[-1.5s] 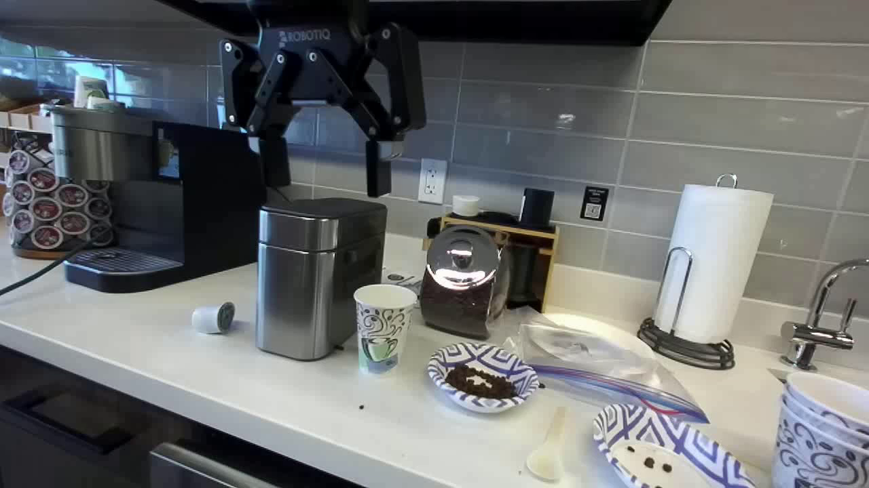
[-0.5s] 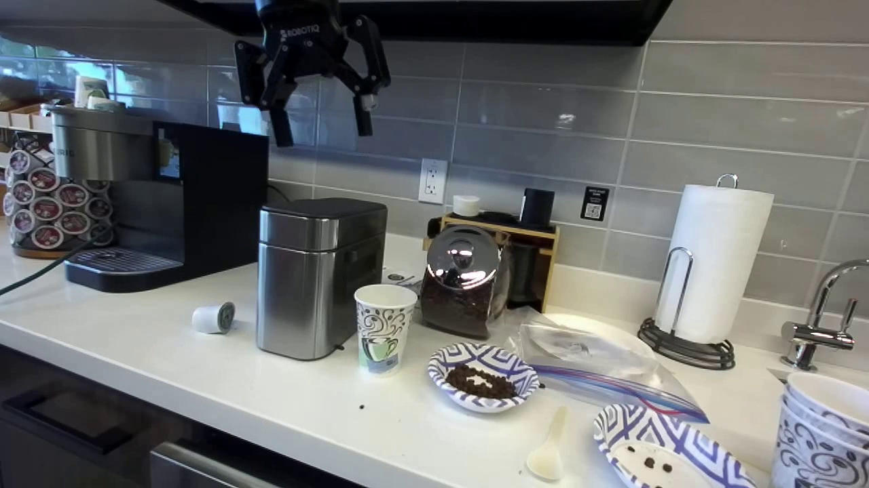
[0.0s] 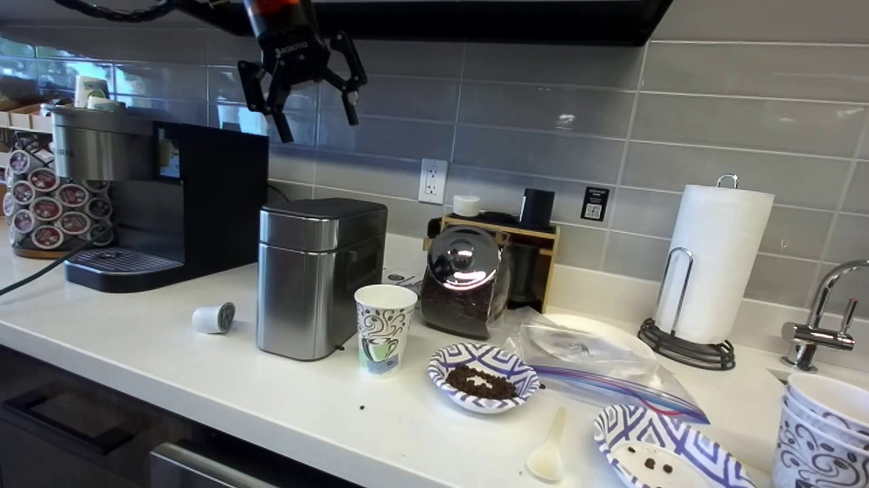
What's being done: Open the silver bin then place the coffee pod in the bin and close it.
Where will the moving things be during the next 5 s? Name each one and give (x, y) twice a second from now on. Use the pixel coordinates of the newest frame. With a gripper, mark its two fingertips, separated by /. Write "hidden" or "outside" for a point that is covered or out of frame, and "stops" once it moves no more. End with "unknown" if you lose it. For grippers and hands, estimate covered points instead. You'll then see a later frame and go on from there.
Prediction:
gripper: (355, 123)/(293, 140) (350, 127)/(290, 144) (329, 129)/(279, 147) (333, 146)/(289, 165) (322, 156)/(281, 174) (326, 166)/(287, 187) (331, 173)/(293, 195) (336, 175)/(298, 199) (340, 176)/(301, 201) (342, 176)/(302, 202) (346, 160)/(307, 188)

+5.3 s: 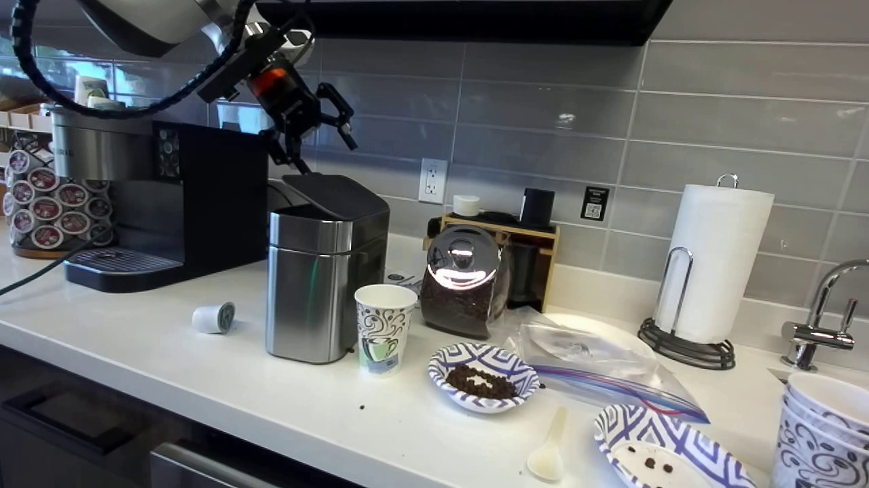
gripper: (355, 147)/(316, 176) (386, 128)/(347, 159) (408, 108)/(368, 143) (396, 111)/(358, 141) (299, 98)/(268, 108) (218, 141)/(204, 141) (205, 230)/(196, 216) (203, 252)/(193, 234) (198, 305)/(193, 283) (210, 312)/(209, 290) (198, 327)/(202, 313)

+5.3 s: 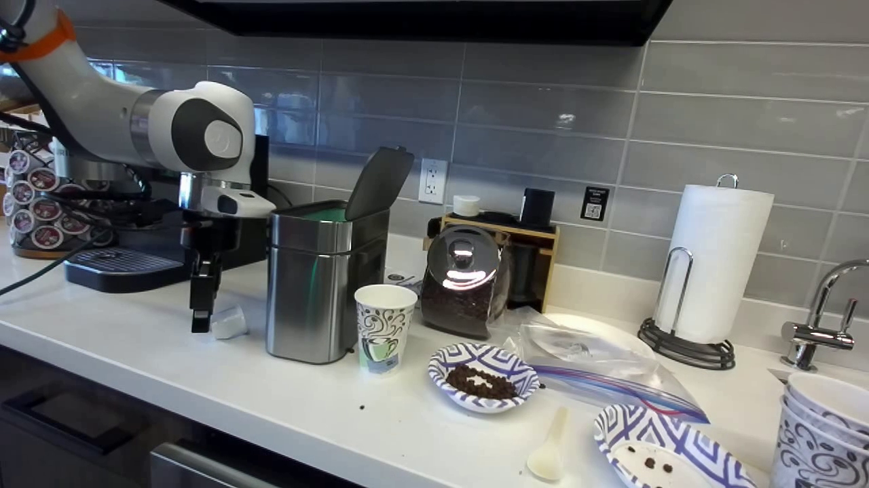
white coffee pod: (228, 323) (229, 324) (229, 325) (228, 323) (223, 309) (217, 296) (232, 265) (264, 219) (295, 173) hidden hidden
gripper: (202, 329)/(205, 320) (201, 318)/(205, 302) (216, 323)/(215, 311) (238, 321)/(234, 307) (234, 325)/(233, 318) (223, 315)/(223, 310) (218, 257)/(218, 253) (240, 192)/(239, 191) (295, 154)/(292, 153) (327, 158)/(322, 158) (318, 141)/(307, 143)

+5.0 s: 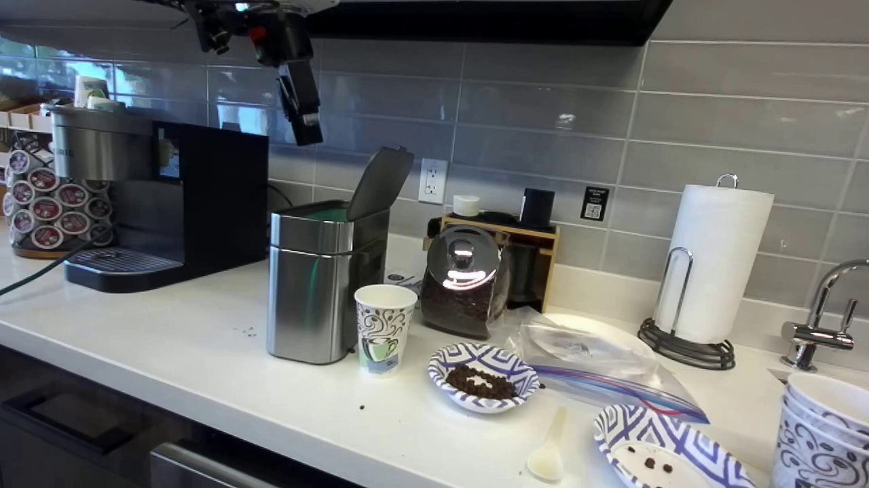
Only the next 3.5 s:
gripper: (318, 141)/(307, 143) (351, 120)/(313, 129) (367, 123)/(323, 132) (400, 128)/(348, 130) (397, 149)/(341, 140) (374, 164)/(319, 144) (332, 147)/(276, 119) (334, 138)/(285, 125)

